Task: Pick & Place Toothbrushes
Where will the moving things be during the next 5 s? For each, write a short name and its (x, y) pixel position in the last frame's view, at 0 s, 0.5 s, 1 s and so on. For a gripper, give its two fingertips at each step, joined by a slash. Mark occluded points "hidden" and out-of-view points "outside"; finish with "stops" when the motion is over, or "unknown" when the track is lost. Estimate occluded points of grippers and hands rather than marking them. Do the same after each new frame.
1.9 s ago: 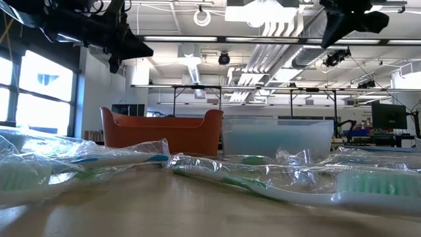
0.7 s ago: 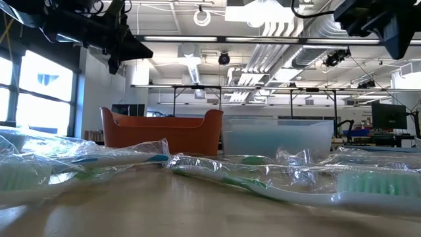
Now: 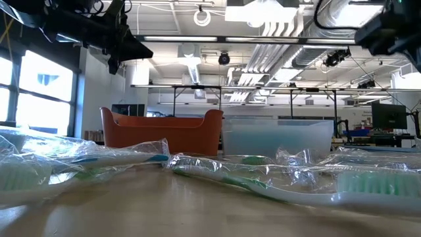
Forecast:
robot's right gripper: outside outside outside outside outside (419, 124)/outside outside outside outside (418, 130)/outside (332, 86)/(336, 88)

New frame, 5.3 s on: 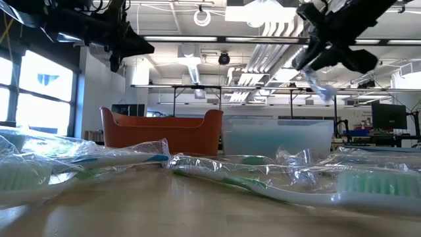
wrapped blue toothbrush: (318, 84) (264, 65) (237, 65) (226, 64) (218, 63) (215, 65) (214, 65) (213, 66) (213, 66) (212, 65) (209, 61)
robot's left gripper: (155, 50)/(155, 49) (156, 49)/(156, 49) (167, 61)/(167, 61) (175, 69)/(178, 62) (187, 61)/(188, 53) (199, 67)/(199, 60) (205, 66)/(206, 59) (208, 64)/(209, 57) (208, 65)/(209, 58) stops
robot's right gripper: (297, 71)/(299, 73) (261, 48)/(262, 50) (241, 45)/(241, 48) (228, 42)/(229, 44) (221, 45)/(222, 47) (216, 43)/(217, 45) (214, 43)/(215, 45) (214, 43)/(215, 45) (213, 42)/(214, 44) (212, 41)/(213, 43) (210, 37)/(211, 40)

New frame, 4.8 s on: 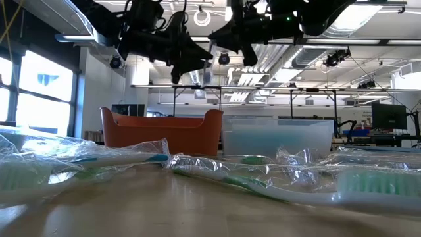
wrapped blue toothbrush: (209, 61) (209, 61) (209, 61) (210, 59) (204, 63) (193, 72) (186, 82) (186, 93) (186, 101) hidden hidden
robot's left gripper: (211, 65)/(212, 57) (211, 64)/(212, 62) (211, 63)/(211, 62) (211, 64)/(211, 63) (208, 65)/(209, 64) (193, 78)/(193, 77) (177, 91)/(177, 90) (176, 97)/(176, 96) (174, 116)/(175, 115) (172, 117)/(173, 117) (168, 127)/(169, 126)
robot's right gripper: (210, 37)/(211, 40) (210, 38)/(211, 41) (210, 37)/(211, 40) (212, 25)/(215, 38) (239, 11)/(242, 29) (243, 10)/(246, 26) (244, 16)/(249, 30) (244, 16)/(249, 30) (244, 18)/(249, 33) (245, 20)/(250, 34) (245, 22)/(250, 36)

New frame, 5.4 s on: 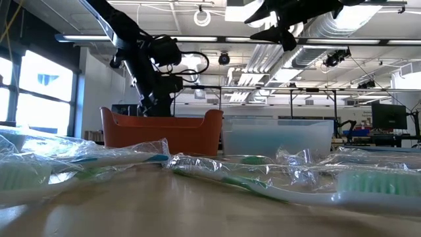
robot's left gripper: (167, 130)/(171, 129) (176, 124)/(180, 122) (182, 109)/(182, 109) (192, 100)/(192, 100) (193, 85)/(193, 85) (186, 63)/(186, 63) (182, 45)/(182, 45) (181, 42)/(181, 42) (181, 42)/(181, 42) (178, 49)/(178, 49) (178, 49)/(178, 49)
robot's right gripper: (245, 22)/(250, 36) (245, 20)/(249, 35) (244, 19)/(249, 34) (244, 16)/(247, 31) (255, 12)/(255, 13) (279, 8)/(279, 8) (286, 44)/(286, 44) (306, 50)/(306, 51) (314, 51)/(315, 51) (307, 57)/(307, 57) (295, 51)/(295, 51)

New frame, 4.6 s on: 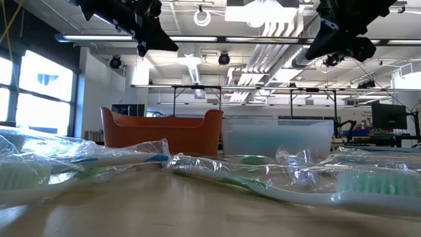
wrapped purple toothbrush: (380, 157) (380, 157) (380, 157) (380, 157) (380, 157) (380, 157) (380, 157) (382, 157) (386, 154) (388, 125) (360, 95)
robot's right gripper: (306, 58)/(306, 58) (296, 53)/(296, 53) (328, 66)/(328, 66) (351, 77)/(351, 77) (376, 116)/(385, 117) (374, 142)/(385, 141) (387, 162)/(398, 161) (385, 162)/(389, 162) (390, 155)/(390, 155) (390, 121)/(390, 121) (356, 92)/(356, 92)

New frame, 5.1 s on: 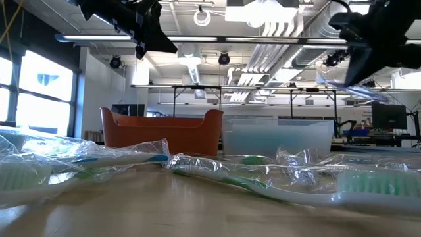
wrapped purple toothbrush: (353, 89) (292, 62) (266, 61) (264, 80) (272, 101) (271, 118) (270, 125) (269, 126) hidden hidden hidden
robot's right gripper: (346, 85)/(346, 85) (287, 54)/(287, 54) (263, 60)/(263, 60) (262, 76)/(262, 77) (269, 99)/(269, 99) (272, 118)/(272, 118) (277, 130)/(277, 130) (273, 127)/(273, 127) (272, 123)/(273, 126) (269, 68)/(270, 74) (274, 45)/(275, 51)

